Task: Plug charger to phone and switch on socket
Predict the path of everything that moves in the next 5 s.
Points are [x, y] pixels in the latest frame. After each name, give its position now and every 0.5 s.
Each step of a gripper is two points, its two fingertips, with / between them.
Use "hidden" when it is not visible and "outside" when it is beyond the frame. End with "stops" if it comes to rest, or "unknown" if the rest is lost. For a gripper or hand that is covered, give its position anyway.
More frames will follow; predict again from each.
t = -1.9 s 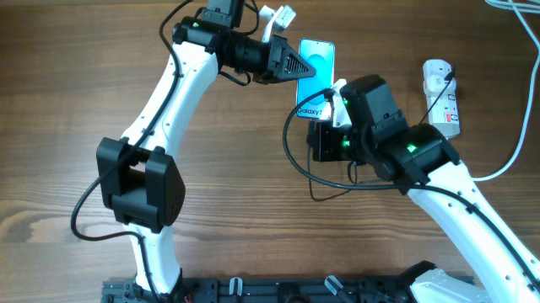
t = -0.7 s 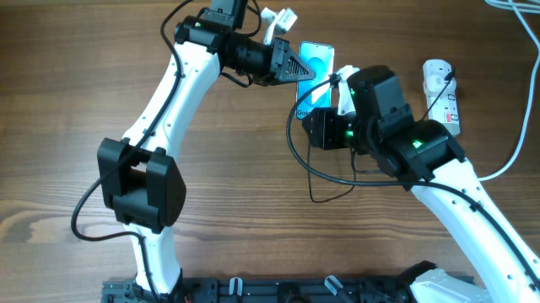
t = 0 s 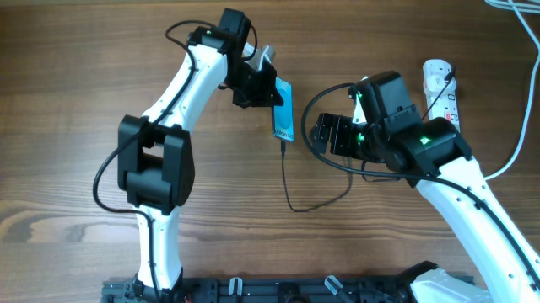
blue-screen smartphone: [283, 109] [281, 114] [279, 120] stops
robot's left gripper: [281, 103]/[282, 103] [282, 111]/[282, 111] [277, 116]/[282, 114] [259, 121]/[279, 117] [220, 81]/[260, 74] [183, 59]/[233, 51] stops
robot's right gripper: [312, 134]/[353, 142] [312, 133]/[353, 142] [312, 134]/[353, 143] [328, 140]/[372, 149] [371, 107]/[418, 122] [466, 70]/[508, 97] [485, 91]/[524, 115] [454, 96]/[488, 114] stops

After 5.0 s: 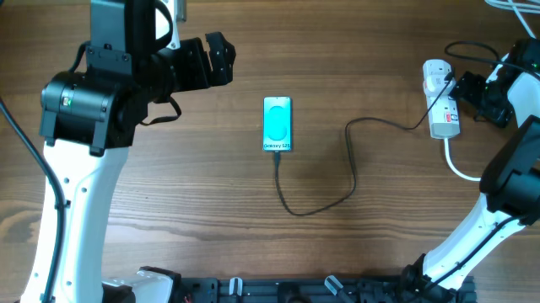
robot's right gripper: [453, 95]/[486, 115] [451, 99]/[484, 118] [480, 78]/[521, 105] [434, 128]/[482, 144] [428, 149]/[469, 171] [402, 150]/[447, 159] [389, 165]/[439, 155] [376, 161]/[423, 149] [371, 162]/[417, 150] [378, 159]/[425, 151] [379, 158]/[427, 151]

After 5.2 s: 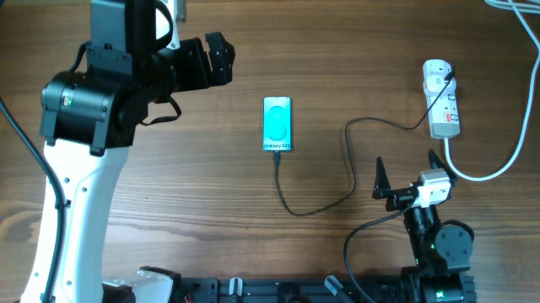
robot's left gripper: [182, 59]/[232, 52] [182, 59]/[232, 52] [166, 86]/[218, 78] [140, 126]/[192, 116] [138, 157]/[191, 164] [151, 152]/[201, 162] [152, 146]/[203, 158] [154, 152]/[199, 158] [145, 160]/[191, 162] [138, 161]/[184, 161] [136, 162]/[182, 160]

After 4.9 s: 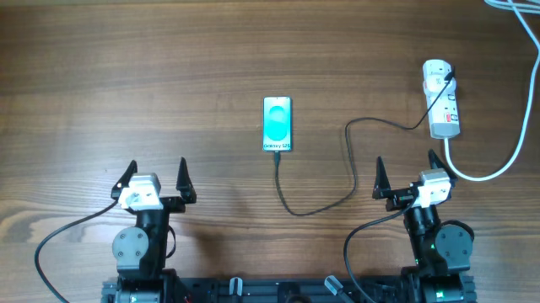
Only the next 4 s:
robot's right gripper: [380, 158]/[427, 151] [380, 158]/[427, 151] [382, 158]/[430, 151] [389, 155]/[437, 153] stops

